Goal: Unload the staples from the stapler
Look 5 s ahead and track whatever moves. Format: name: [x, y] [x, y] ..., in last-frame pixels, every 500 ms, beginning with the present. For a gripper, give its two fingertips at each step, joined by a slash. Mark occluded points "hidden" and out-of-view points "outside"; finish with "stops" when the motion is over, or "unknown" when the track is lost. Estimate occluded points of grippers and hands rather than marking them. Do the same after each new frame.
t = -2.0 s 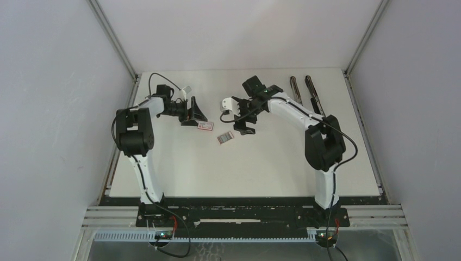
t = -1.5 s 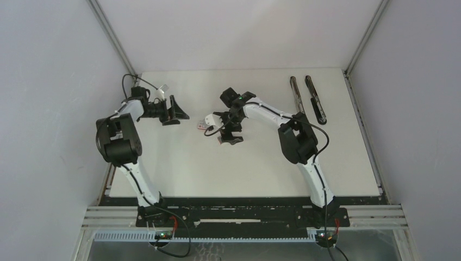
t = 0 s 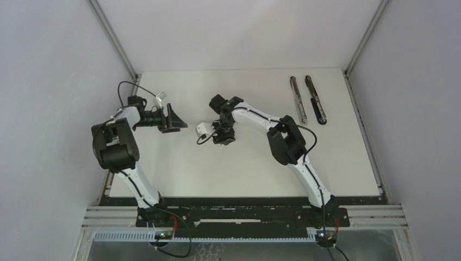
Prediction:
red and white staple box sleeve: [205, 125] [205, 125] [205, 125] [205, 125] [205, 125] [210, 129] [220, 136] [228, 141] stops
small tray of silver staples: [225, 137] [227, 137] [232, 136] [251, 133] [257, 134] [256, 134] [252, 138] [248, 144] [248, 141] stops
robot's left gripper: [181, 129]/[187, 125] [180, 128]/[187, 124] [183, 114]/[191, 110] [199, 113]/[209, 109] [199, 120]/[209, 115] [204, 125]/[214, 122] [217, 134]/[226, 131] [221, 140]/[228, 137] [222, 140]/[228, 137] [220, 139]/[222, 138] [222, 140]/[223, 139]
robot's right gripper: [226, 145]/[222, 137] [226, 143]/[224, 137] [233, 139]/[231, 133] [249, 138]/[249, 131] [253, 138]/[254, 131] [252, 138]/[253, 130] [251, 140]/[253, 133] [245, 147]/[247, 140] [246, 144]/[247, 137] [243, 144]/[244, 137] [242, 144]/[242, 137]

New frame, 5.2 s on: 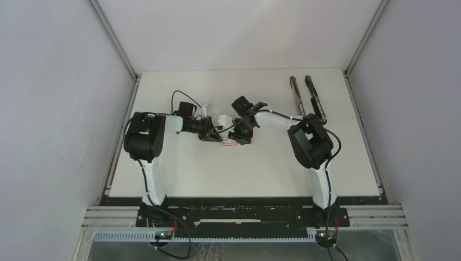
robot's right gripper: [241, 144]/[242, 137] [240, 145]/[240, 138] [240, 145]/[240, 138] [240, 145]/[240, 139] [240, 146]/[240, 139] [240, 146]/[239, 139] [239, 146]/[238, 140] [238, 146]/[238, 139] [238, 148]/[239, 137] [250, 137]/[258, 125] [253, 143]/[264, 134]

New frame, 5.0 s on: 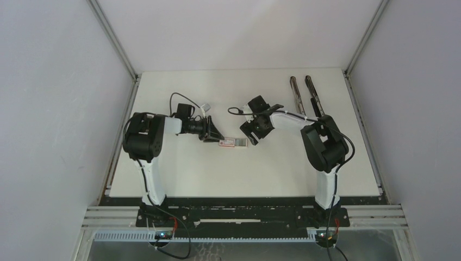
robot's left gripper: [221, 140]/[224, 138] [221, 141]/[224, 138] [219, 140]/[223, 137] [216, 137]/[222, 134] [209, 130]/[218, 127] [211, 134]/[217, 132] [212, 137]/[218, 136] [211, 138]/[217, 137] [214, 139]/[220, 138] [215, 139]/[221, 138] [222, 136]/[228, 135]
robot's right gripper: [253, 143]/[264, 133] [242, 143]/[253, 133] [239, 142]/[250, 133] [240, 141]/[251, 132] [240, 141]/[251, 132] [237, 142]/[249, 133] [231, 143]/[242, 134] [231, 142]/[242, 133] [230, 141]/[241, 132] [232, 138]/[244, 130] [246, 132]/[258, 125]

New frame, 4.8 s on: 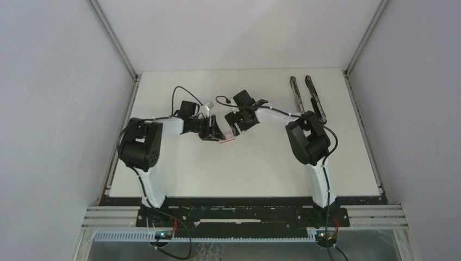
robot's left gripper: [220, 140]/[225, 138] [227, 136]/[232, 135] [226, 135]/[233, 133] [189, 112]/[203, 111] [156, 119]/[176, 121] [143, 137]/[166, 137] [147, 139]/[169, 139] [143, 139]/[165, 138] stops
robot's right gripper: [236, 134]/[248, 126] [260, 130]/[273, 124] [271, 117]/[287, 110] [296, 121]/[316, 114] [306, 133]/[329, 126] [312, 137]/[337, 132] [315, 143]/[339, 139] [315, 145]/[340, 140] [311, 148]/[334, 142] stops

